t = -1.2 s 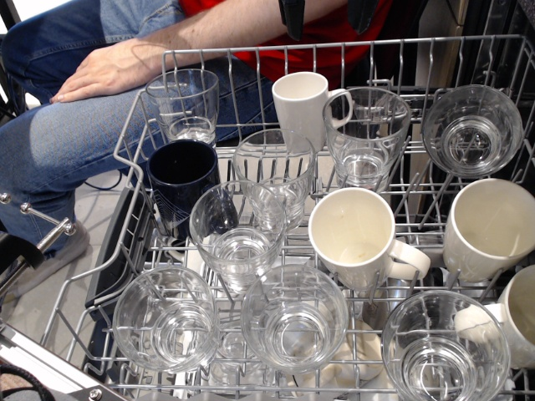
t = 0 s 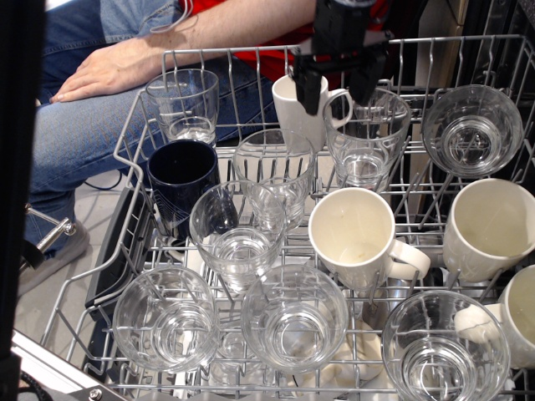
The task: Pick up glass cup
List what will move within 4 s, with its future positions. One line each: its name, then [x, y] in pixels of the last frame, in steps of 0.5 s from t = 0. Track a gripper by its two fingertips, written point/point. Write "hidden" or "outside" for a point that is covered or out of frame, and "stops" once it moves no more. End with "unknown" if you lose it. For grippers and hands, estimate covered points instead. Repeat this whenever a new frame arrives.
clear glass cup: [366, 138] [366, 138] [366, 138] [367, 138] [368, 138] [371, 134] [388, 103] [410, 57] [405, 43]
black robot gripper: [312, 114]/[363, 104] [324, 134]/[369, 124] [321, 162]/[363, 150] [324, 170]/[357, 158] [333, 162]/[352, 153] [342, 148]/[350, 142] [359, 106]/[368, 100] [375, 52]/[384, 46] [365, 33]/[375, 28]

